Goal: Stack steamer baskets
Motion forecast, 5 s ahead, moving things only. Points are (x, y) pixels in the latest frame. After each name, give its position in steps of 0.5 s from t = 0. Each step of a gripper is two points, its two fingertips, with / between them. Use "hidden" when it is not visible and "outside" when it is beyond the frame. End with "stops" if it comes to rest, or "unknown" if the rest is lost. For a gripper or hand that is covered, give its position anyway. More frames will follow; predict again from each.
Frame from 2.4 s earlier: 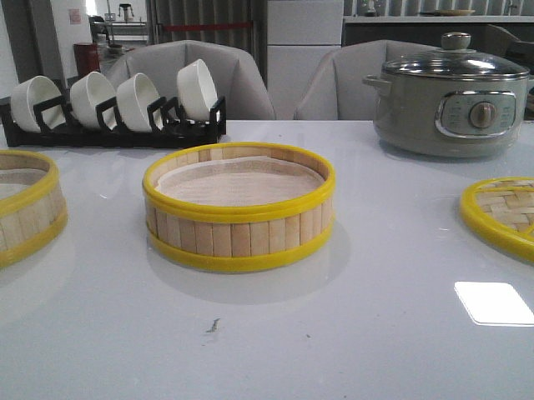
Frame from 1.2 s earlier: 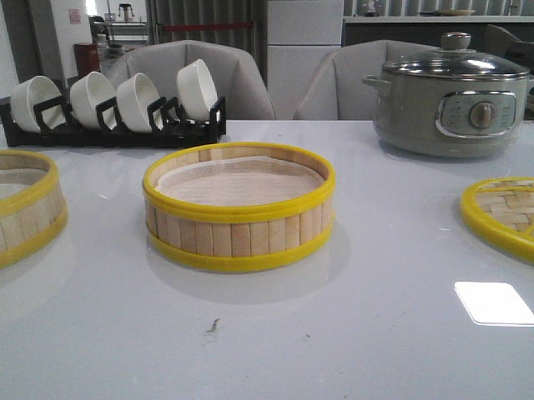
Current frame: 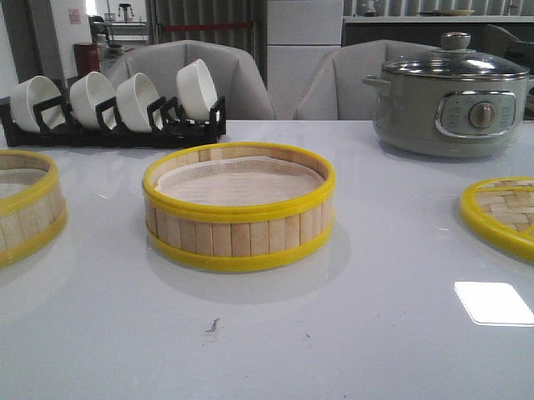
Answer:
bamboo steamer basket with yellow rims: (25, 206) (25, 206) (25, 206) (25, 206) (25, 206) (25, 206) (25, 206) (25, 206) (25, 206) (25, 206) (33, 195)
left gripper: outside outside outside outside outside outside outside outside (2, 98)/(27, 106) (14, 181)/(61, 190) (34, 185)/(76, 196)

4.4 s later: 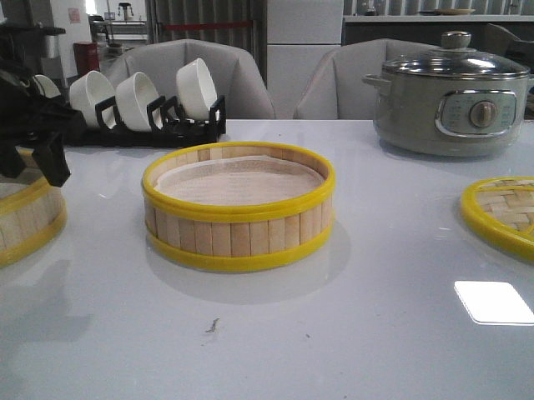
bamboo steamer basket with yellow rims: (25, 206) (25, 205) (66, 145) (108, 88) (227, 134) (242, 143) (236, 145) (231, 150) (233, 153) (235, 155) (237, 156)
left gripper: (12, 177)/(60, 186) (21, 198)/(64, 209) (96, 124)/(129, 135) (172, 53)/(196, 63) (294, 121)/(317, 131) (307, 141)/(330, 152) (302, 144)/(324, 155) (300, 143)/(321, 153) (303, 146)/(324, 156) (307, 150)/(329, 160) (308, 149)/(332, 159)

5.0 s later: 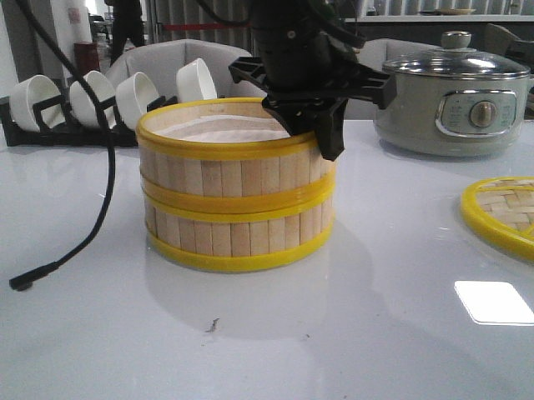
left gripper: (309, 150)/(332, 159) (291, 122)/(344, 140) outside outside outside outside outside outside outside outside outside

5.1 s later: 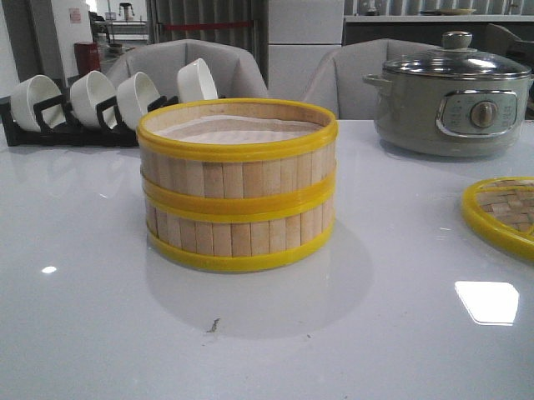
woven steamer lid with yellow rim: (506, 215) (506, 215) (506, 215) (506, 215) (506, 215) (506, 215) (505, 215) (492, 193) (405, 79) (247, 87) (243, 100)
right gripper: outside outside outside outside outside outside outside outside (398, 41)/(424, 42) (239, 49)/(266, 49) (234, 65)/(260, 64)

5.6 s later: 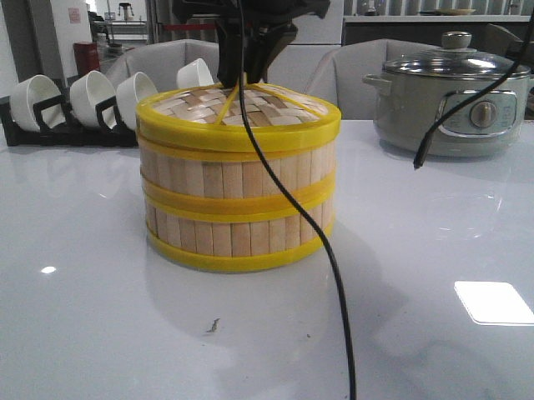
right gripper: (228, 86)/(252, 82) (227, 86)/(251, 82) (225, 86)/(250, 82) (225, 86)/(250, 82) (207, 78)/(249, 74) outside outside outside outside outside outside

